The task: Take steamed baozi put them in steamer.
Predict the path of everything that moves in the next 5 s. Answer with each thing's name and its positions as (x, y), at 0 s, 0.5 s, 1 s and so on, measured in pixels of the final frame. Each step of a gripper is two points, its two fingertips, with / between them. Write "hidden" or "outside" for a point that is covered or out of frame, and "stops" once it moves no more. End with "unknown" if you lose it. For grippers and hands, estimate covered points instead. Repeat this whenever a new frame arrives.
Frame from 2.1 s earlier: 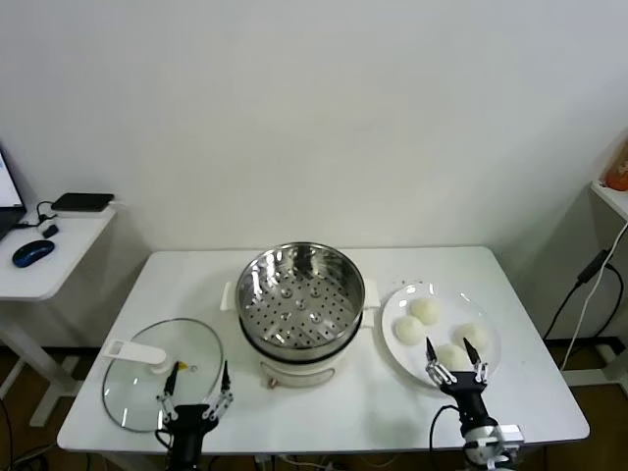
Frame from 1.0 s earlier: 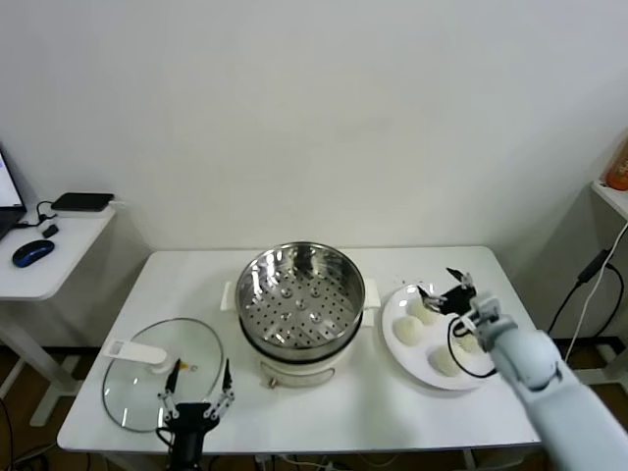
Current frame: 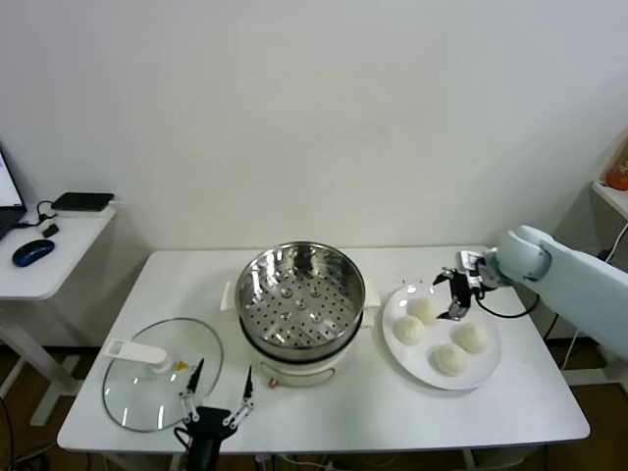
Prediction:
white baozi: (426, 311) (426, 311) (425, 311) (423, 310) (422, 308) (423, 301) (417, 275) (376, 244) (327, 252) (315, 264) (303, 275)
robot's left gripper: (203, 356)/(249, 363) (201, 356)/(247, 363) (199, 357)/(244, 365) (198, 356)/(243, 365) (198, 355)/(243, 364) (196, 356)/(242, 364) (197, 356)/(242, 365) (197, 354)/(243, 363) (193, 352)/(240, 360) stops
robot's right gripper: (436, 286)/(440, 318) (435, 290)/(443, 321) (426, 291)/(434, 320) (422, 291)/(430, 320) (422, 294)/(429, 319) (424, 291)/(431, 312) (407, 255)/(420, 277) (352, 229)/(377, 252) (307, 248)/(337, 262) (294, 267)/(323, 276) (282, 266)/(315, 278)

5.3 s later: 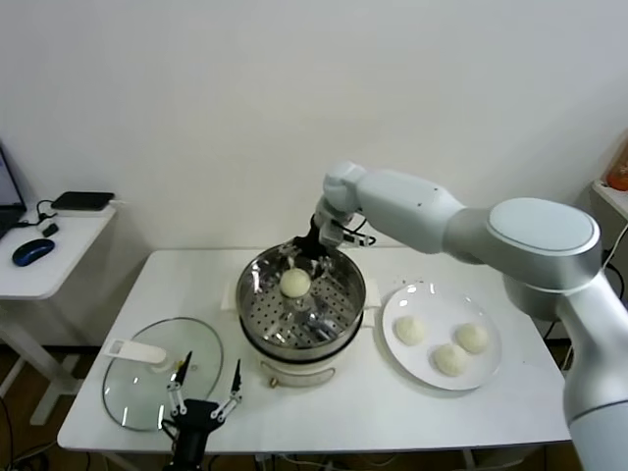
white baozi: (409, 330) (409, 330) (409, 330) (409, 330) (409, 330) (410, 329) (416, 307) (387, 278) (321, 271) (283, 288) (272, 299)
robot's right gripper: (281, 263)/(314, 276) (336, 238)/(364, 263) (406, 264)/(417, 298) (420, 298)/(427, 330) (415, 308)/(420, 339) (413, 314)/(416, 336) (424, 293)/(428, 315) (394, 259)/(399, 284) (321, 253)/(323, 278) (281, 270)/(282, 294) (271, 285)/(271, 309)

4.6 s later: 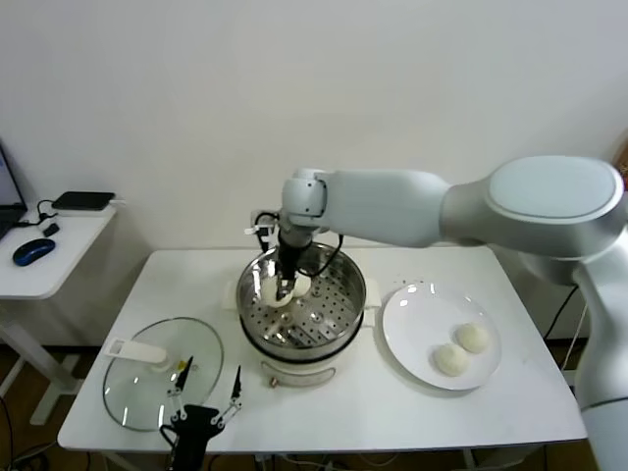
white baozi: (450, 359) (450, 359) (450, 359) (450, 359) (450, 359) (450, 359) (450, 359) (450, 359) (450, 355) (450, 337) (420, 290)
robot's right gripper: (279, 274)/(280, 298) (270, 286)/(270, 310) (269, 283)/(269, 307) (277, 270)/(277, 303) (342, 265)/(349, 299) (423, 293)/(438, 326) (450, 324)/(466, 357) (447, 334)/(463, 367) (447, 340)/(460, 367) (448, 328)/(460, 352) (418, 278)/(437, 301)

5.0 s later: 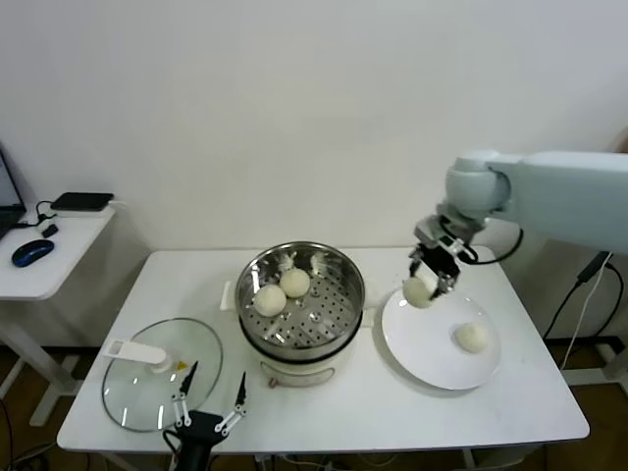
white baozi: (420, 290) (346, 295) (311, 306) (302, 320) (296, 329) stops
white baozi: (472, 338) (472, 338) (472, 338) (472, 338) (472, 338) (472, 338) (472, 338) (472, 338) (473, 337) (470, 328) (447, 291)
robot's right gripper: (418, 278)/(437, 301) (334, 263)/(362, 281) (297, 300)/(328, 311) (284, 314)/(315, 323) (282, 308)/(322, 320) (371, 273)/(404, 298) (449, 290)/(473, 320) (467, 308)/(486, 338) (469, 317)/(484, 346) (474, 319)/(485, 342) (457, 286)/(466, 309)

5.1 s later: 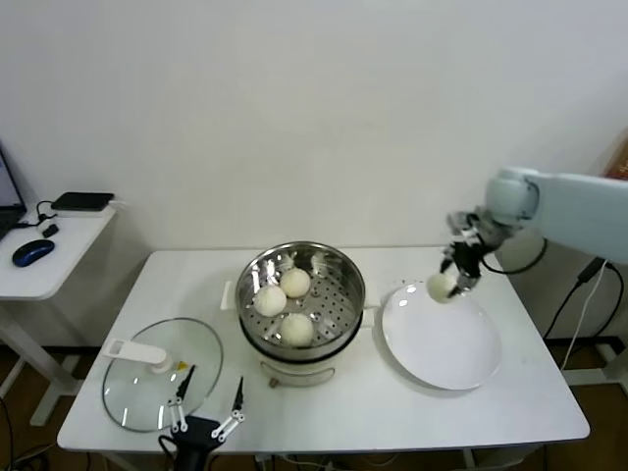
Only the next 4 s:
white baozi: (444, 287) (380, 269) (344, 280) (333, 295) (329, 300) stops
robot's left gripper: (194, 364)/(241, 374) (194, 361)/(241, 372) (193, 362)/(240, 373) (191, 363)/(238, 374) (191, 363)/(238, 374) (194, 361)/(241, 372) (203, 363)/(249, 374) (208, 367)/(254, 380) (214, 371)/(260, 383)
robot's right gripper: (451, 279)/(459, 302) (386, 247)/(392, 273) (346, 262)/(352, 287) (334, 280)/(340, 304) (331, 276)/(338, 307) (339, 234)/(339, 269) (359, 189)/(338, 219) (402, 182)/(366, 203) (464, 288)/(422, 290)

